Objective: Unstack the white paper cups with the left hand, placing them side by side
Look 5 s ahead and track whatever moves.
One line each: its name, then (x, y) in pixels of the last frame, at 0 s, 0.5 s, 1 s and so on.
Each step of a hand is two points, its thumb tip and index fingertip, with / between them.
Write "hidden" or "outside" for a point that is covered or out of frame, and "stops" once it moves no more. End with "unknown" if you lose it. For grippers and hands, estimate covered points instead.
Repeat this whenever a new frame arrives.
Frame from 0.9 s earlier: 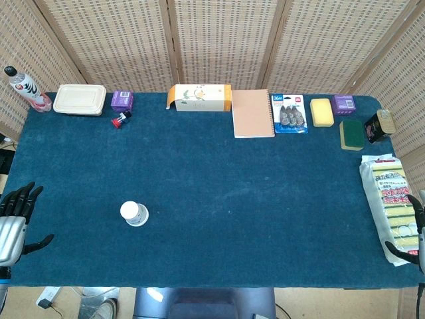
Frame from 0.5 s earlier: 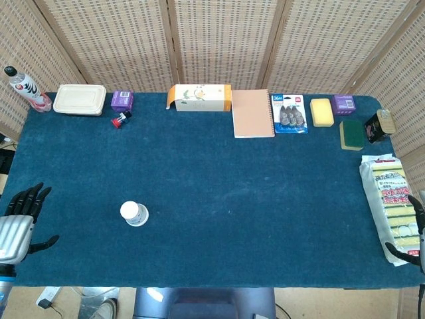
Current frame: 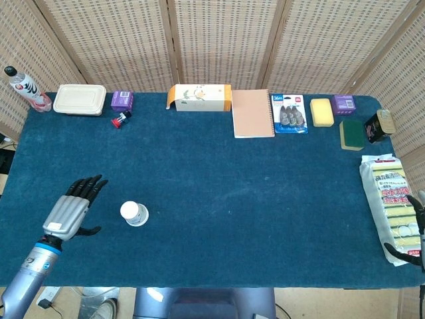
white paper cup: (134, 213) (134, 213) (134, 213) (133, 212) (129, 207) (113, 194) (100, 203) (107, 209) (115, 209) (131, 210) (130, 212)
white paper cup: (135, 212) (135, 212) (135, 212) (135, 212) (135, 212) (135, 212) (135, 212) (135, 212) (140, 213) (155, 215) (156, 215)
left robot hand: (100, 228)/(108, 181) (118, 225)/(127, 183) (126, 221)/(133, 194) (127, 219)/(133, 201) (123, 216)/(128, 197) (104, 203)/(108, 183) (92, 211)/(94, 192) (100, 216)/(104, 197) (110, 215)/(114, 197) (125, 217)/(130, 198) (124, 219)/(129, 201)

